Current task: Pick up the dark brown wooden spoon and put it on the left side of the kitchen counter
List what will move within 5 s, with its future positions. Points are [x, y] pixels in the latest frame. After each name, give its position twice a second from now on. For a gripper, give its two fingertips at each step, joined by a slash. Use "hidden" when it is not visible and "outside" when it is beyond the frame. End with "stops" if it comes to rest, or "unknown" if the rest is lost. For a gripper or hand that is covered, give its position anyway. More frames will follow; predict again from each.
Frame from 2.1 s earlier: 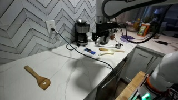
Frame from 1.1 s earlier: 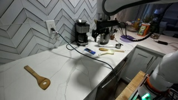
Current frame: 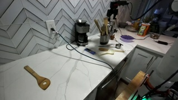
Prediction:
gripper: [114, 19]/[109, 21] [121, 19]/[117, 19] [121, 19]/[118, 20] [122, 19]/[118, 20] [123, 21]/[120, 22] [124, 26]/[122, 27] [119, 32]/[117, 35] [118, 33]/[117, 36] [115, 35]/[114, 37] [112, 35]/[111, 38] [112, 35]/[111, 38]

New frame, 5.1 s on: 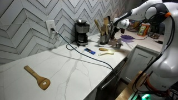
dark brown wooden spoon: [111, 36] [111, 36] [112, 34] [117, 32] [123, 32] [124, 33] [124, 33] [123, 31] [121, 31] [120, 33] [113, 46]
gripper: [112, 35]/[111, 38] [111, 37]/[111, 38] [111, 36]/[111, 36] [116, 33]/[116, 33] [123, 34]/[123, 35] [127, 35]/[128, 36] [128, 36]/[129, 36] [127, 35]/[128, 36] [132, 31]/[133, 31] [133, 37]/[134, 38] [128, 52]/[130, 53]

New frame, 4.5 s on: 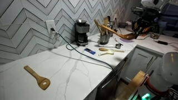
dark brown wooden spoon: [119, 33] [113, 47] [103, 54] [93, 60] [83, 66] [70, 65] [57, 64] [50, 63] [51, 63] [50, 67] [49, 71]
gripper: [132, 38]/[134, 39] [128, 52]/[130, 53] [128, 51]/[130, 52] [120, 63]/[122, 64] [99, 73]/[101, 74] [81, 73]/[83, 74] [67, 74]/[68, 75] [62, 72]/[64, 73] [63, 72]/[64, 73] [63, 73]/[64, 74] [60, 78]/[62, 79]

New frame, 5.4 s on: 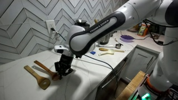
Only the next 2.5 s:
gripper: [59, 78]/[60, 79] [58, 77]/[60, 78] [53, 74]/[61, 79] [45, 67]/[57, 75] [54, 39]/[62, 48] [83, 18]/[89, 24]

